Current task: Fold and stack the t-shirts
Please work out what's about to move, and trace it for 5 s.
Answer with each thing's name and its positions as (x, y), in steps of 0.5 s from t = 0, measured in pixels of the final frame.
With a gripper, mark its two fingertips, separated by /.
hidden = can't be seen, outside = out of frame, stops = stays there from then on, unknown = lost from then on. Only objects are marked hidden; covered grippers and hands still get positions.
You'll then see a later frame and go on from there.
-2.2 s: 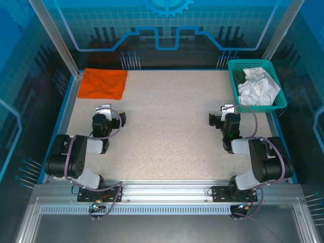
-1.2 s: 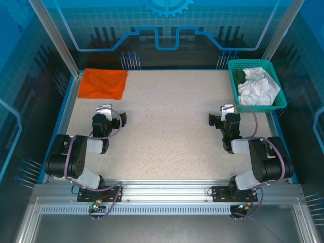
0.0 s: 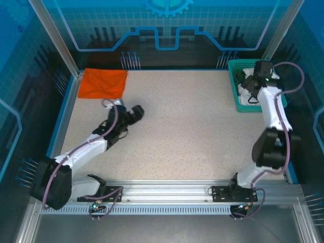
white t-shirt with robot arm print: (258, 88) (258, 88) (258, 88) (255, 85) (263, 68) (236, 78) (213, 94) (195, 109) (180, 121) stops
robot's left gripper: (125, 117)/(139, 109) (145, 130)/(161, 129) (147, 127)/(163, 127) (149, 125)/(165, 126) (154, 119)/(170, 121) (146, 108)/(164, 110) (112, 118)/(131, 112) (135, 131)/(149, 123) (150, 118)/(161, 108) (156, 116)/(164, 109) (159, 111)/(159, 111)
robot's right gripper: (249, 87)/(264, 99) (251, 88)/(263, 99) (253, 94)/(254, 94) (262, 77)/(262, 77) (289, 36)/(290, 36) (245, 9)/(246, 10) (164, 79)/(180, 83) (206, 114)/(220, 120) (210, 131)/(221, 136) (209, 133)/(214, 136) (210, 125)/(210, 125)

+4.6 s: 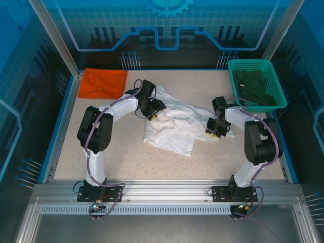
white t-shirt with robot arm print: (180, 121) (179, 119) (173, 106) (172, 101) (172, 99) (175, 109) (178, 118) (181, 126) stops
robot's left gripper: (156, 117)/(164, 111) (157, 108)/(157, 108) (129, 77)/(129, 77) (115, 71)/(116, 71) (106, 54)/(106, 54) (105, 92)/(105, 92) (111, 87)/(113, 83) (110, 123)/(118, 115) (126, 157)/(133, 152) (128, 158)/(134, 151) (129, 152)/(132, 150)
robot's right gripper: (209, 133)/(213, 135) (210, 120)/(210, 120) (223, 87)/(223, 87) (234, 78)/(235, 78) (246, 73)/(246, 73) (229, 101)/(230, 102) (222, 94)/(225, 96) (218, 119)/(232, 127) (222, 150)/(229, 157) (218, 154)/(225, 164) (220, 158)/(224, 163)

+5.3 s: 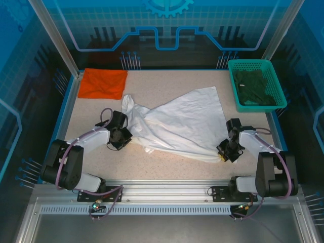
white t-shirt with robot arm print: (180, 126) (172, 115) (161, 108) (166, 97) (177, 112) (182, 123) (181, 125) (179, 119) (178, 116) stops
robot's left gripper: (128, 142)/(128, 141) (123, 115)/(123, 115) (114, 82)/(114, 82) (89, 36)/(89, 36) (126, 41)/(129, 38) (120, 86)/(133, 77) (132, 126)/(141, 122) (134, 112)/(143, 109) (132, 100)/(147, 95) (124, 136)/(134, 129) (125, 149)/(131, 141)
robot's right gripper: (221, 157)/(222, 158) (224, 123)/(224, 123) (235, 100)/(236, 100) (252, 66)/(253, 67) (223, 54)/(225, 55) (220, 75)/(235, 82) (202, 121)/(215, 125) (192, 121)/(204, 126) (186, 108)/(200, 114) (166, 138)/(175, 139) (140, 157)/(148, 153)

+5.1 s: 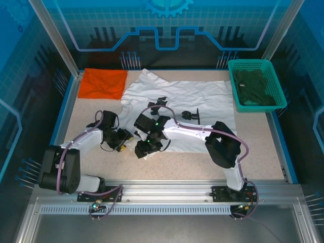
robot's left gripper: (125, 146)/(131, 139) (126, 142)/(130, 139) (126, 142)/(130, 138) (126, 142)/(130, 138) (123, 141)/(128, 136) (120, 138)/(128, 132) (129, 157)/(137, 153) (138, 168)/(145, 163) (144, 167)/(149, 164) (146, 162)/(146, 162) (142, 164)/(142, 164)
robot's right gripper: (140, 157)/(148, 153) (143, 160)/(151, 156) (144, 159)/(151, 156) (146, 157)/(150, 156) (149, 157)/(149, 157) (151, 147)/(151, 147) (156, 149)/(157, 149) (159, 148)/(161, 148) (160, 149)/(164, 151) (183, 140)/(193, 145) (230, 148)/(234, 155)

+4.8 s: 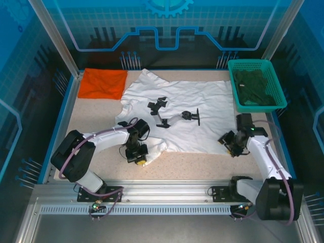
white t-shirt with robot arm print: (177, 116) (177, 116) (177, 117) (176, 117) (176, 119) (173, 125) (174, 118) (175, 112) stops
robot's left gripper: (143, 163)/(143, 163) (139, 163)/(140, 163) (137, 166)/(137, 166) (131, 168)/(131, 168) (127, 170)/(127, 170) (123, 179)/(123, 179) (127, 143)/(128, 143) (131, 110)/(131, 110) (125, 103)/(135, 98) (126, 140)/(137, 133) (119, 139)/(129, 131)
robot's right gripper: (220, 143)/(227, 151) (236, 149)/(240, 156) (240, 153)/(242, 159) (238, 152)/(240, 157) (241, 157)/(241, 157) (238, 159)/(238, 159) (240, 140)/(240, 140) (241, 125)/(241, 125) (236, 110)/(243, 117) (206, 123)/(212, 127) (199, 129)/(207, 133)

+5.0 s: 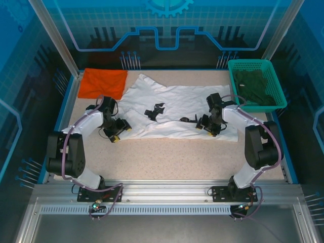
white t-shirt with robot arm print: (175, 111) (175, 111) (175, 111) (175, 111) (175, 111) (175, 111) (174, 111) (173, 112) (168, 114) (166, 115) (166, 115)
robot's left gripper: (119, 139)/(129, 131) (121, 138)/(126, 134) (113, 138)/(113, 137) (116, 140)/(121, 135) (117, 140)/(124, 135) (116, 137)/(123, 133) (120, 137)/(122, 136) (114, 136)/(114, 136) (105, 139)/(107, 138) (112, 128)/(117, 125) (121, 139)/(125, 137)
robot's right gripper: (199, 129)/(207, 134) (201, 131)/(210, 135) (203, 133)/(214, 138) (203, 132)/(215, 138) (202, 132)/(214, 138) (203, 132)/(215, 138) (205, 132)/(217, 139) (211, 131)/(223, 138) (215, 135)/(228, 144) (207, 129)/(218, 136) (203, 141)/(215, 149)

